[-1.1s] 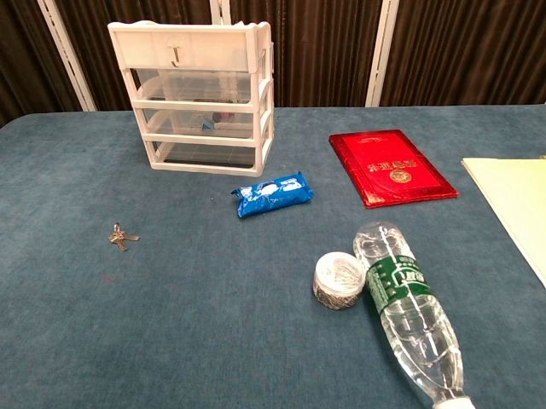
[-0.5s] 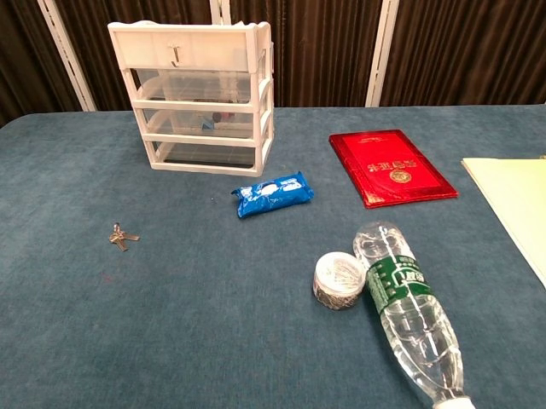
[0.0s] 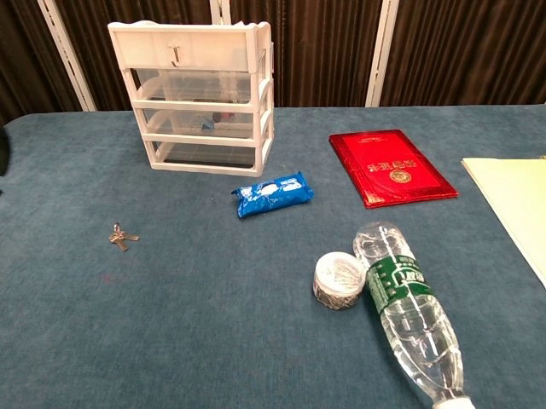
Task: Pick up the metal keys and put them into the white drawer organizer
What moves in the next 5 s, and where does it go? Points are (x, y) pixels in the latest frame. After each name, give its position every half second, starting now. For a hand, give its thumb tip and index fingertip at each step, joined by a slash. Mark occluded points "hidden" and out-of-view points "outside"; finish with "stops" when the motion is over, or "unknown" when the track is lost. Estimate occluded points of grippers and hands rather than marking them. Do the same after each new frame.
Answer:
metal keys on ring: (121, 237) (121, 237) (121, 237) (121, 237) (122, 236) (122, 236) (123, 237) (124, 234) (132, 201) (146, 142) (165, 97)
robot hand: (1, 193)/(3, 174) (64, 198)/(70, 178) (100, 217)/(110, 202) (109, 229)/(124, 215) (113, 233)/(125, 221) (112, 230)/(119, 222) (116, 227)/(120, 222) (118, 222)/(121, 217) (128, 188)/(131, 183) (142, 128)/(146, 123) (162, 83)/(165, 77)

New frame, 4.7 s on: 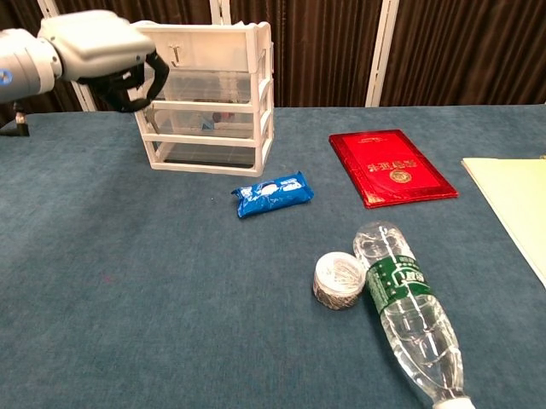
metal keys on ring: (151, 117) (175, 84) (175, 81) (175, 78) (174, 77) (176, 76) (176, 71) (177, 74) (179, 80) stops
robot hand: (148, 102)/(151, 96) (171, 70)/(175, 64) (173, 66)/(176, 60) (173, 61)/(176, 56) (173, 59)/(175, 54) (174, 58)/(175, 51) (174, 55)/(172, 46) (174, 56)/(167, 44) (174, 55)/(170, 38) (149, 52)/(151, 19) (111, 54)/(113, 3)

